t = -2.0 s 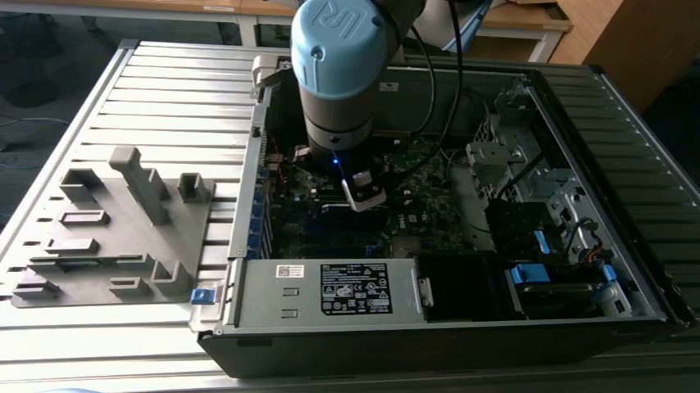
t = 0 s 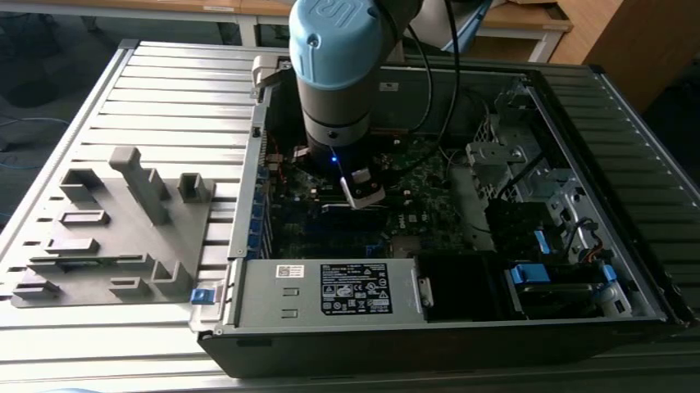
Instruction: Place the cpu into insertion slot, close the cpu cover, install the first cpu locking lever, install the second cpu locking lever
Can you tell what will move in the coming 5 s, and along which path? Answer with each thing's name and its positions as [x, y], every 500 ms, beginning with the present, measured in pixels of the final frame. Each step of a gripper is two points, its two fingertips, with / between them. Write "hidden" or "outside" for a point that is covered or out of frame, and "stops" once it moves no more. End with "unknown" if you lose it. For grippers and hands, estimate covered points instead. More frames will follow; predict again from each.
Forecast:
gripper: [345, 181]/[344, 181] [345, 181]/[344, 181] [345, 179]/[344, 179] [345, 178]/[344, 178] [345, 175]/[345, 175] [345, 171]/[345, 171] [346, 174]/[345, 173] [346, 177]/[346, 177] [348, 176]/[348, 176] [359, 175]/[359, 175] [363, 169]/[363, 169]

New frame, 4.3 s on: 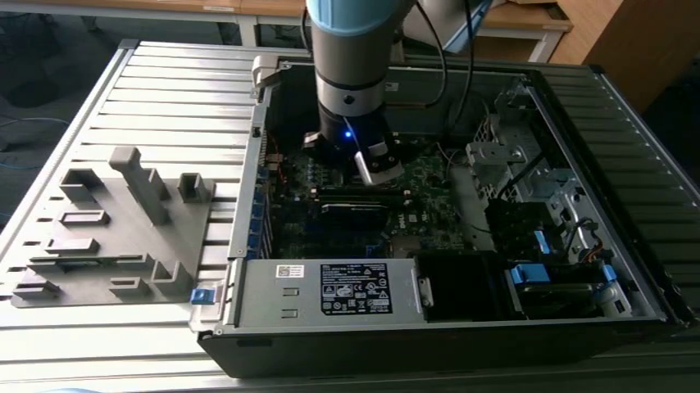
gripper: [354, 176]/[353, 176] [363, 173]/[362, 173] [364, 165]/[364, 165] [367, 159]/[367, 159] [370, 158]/[370, 158] stops

